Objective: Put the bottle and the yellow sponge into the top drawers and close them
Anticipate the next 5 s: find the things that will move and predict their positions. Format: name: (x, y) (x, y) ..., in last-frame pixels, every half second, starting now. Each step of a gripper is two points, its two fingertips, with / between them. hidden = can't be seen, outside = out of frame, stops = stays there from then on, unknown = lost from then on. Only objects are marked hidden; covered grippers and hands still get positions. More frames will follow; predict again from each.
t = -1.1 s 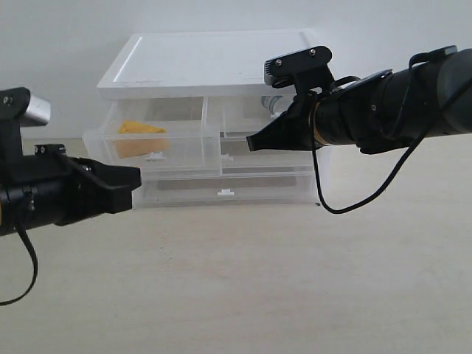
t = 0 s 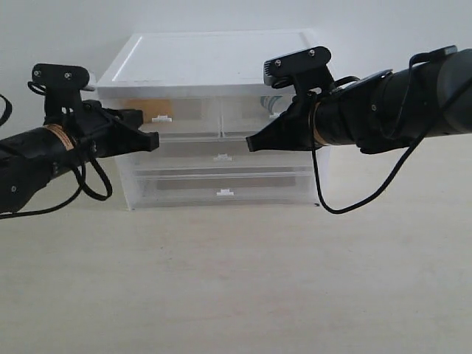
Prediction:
robot's left gripper: (137, 115)/(139, 116) (135, 115)/(137, 115) (3, 39)/(6, 40) outside stops
robot's right gripper: (282, 130)/(282, 130) (284, 117)/(284, 117) (407, 59)/(407, 59) outside outside outside outside outside stops

